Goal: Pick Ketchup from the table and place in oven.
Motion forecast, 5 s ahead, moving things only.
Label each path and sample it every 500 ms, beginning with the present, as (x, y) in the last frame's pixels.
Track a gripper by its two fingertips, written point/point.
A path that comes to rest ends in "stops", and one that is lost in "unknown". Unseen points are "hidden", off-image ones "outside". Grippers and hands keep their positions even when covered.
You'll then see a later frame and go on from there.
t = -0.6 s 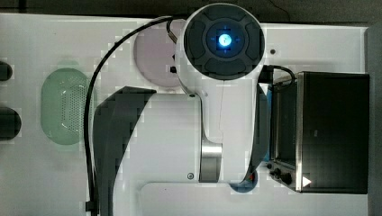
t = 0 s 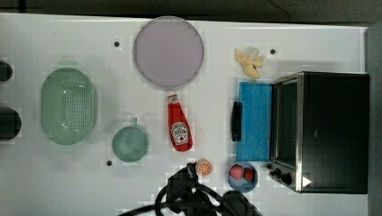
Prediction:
red ketchup bottle: (178, 124) (178, 124) (178, 124) (178, 124) (178, 119) (178, 114) (182, 111) (204, 108) (235, 113) (254, 128) (270, 126)
gripper: outside/(192, 178) (214, 149)/(180, 126) (207, 146)/(180, 141) (198, 126)/(171, 127) (196, 133)/(173, 134) (186, 126)/(169, 128) (192, 127)/(173, 129) (210, 131)/(187, 132) (251, 125)/(230, 127) (258, 141)/(242, 141) (273, 140)/(257, 139)

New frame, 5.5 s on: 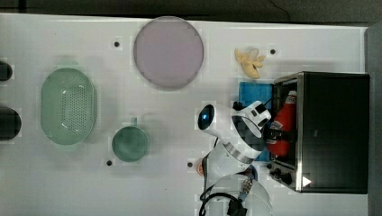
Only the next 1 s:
gripper: (288, 139)/(268, 137) (274, 135)/(252, 129) (231, 110)/(209, 90)

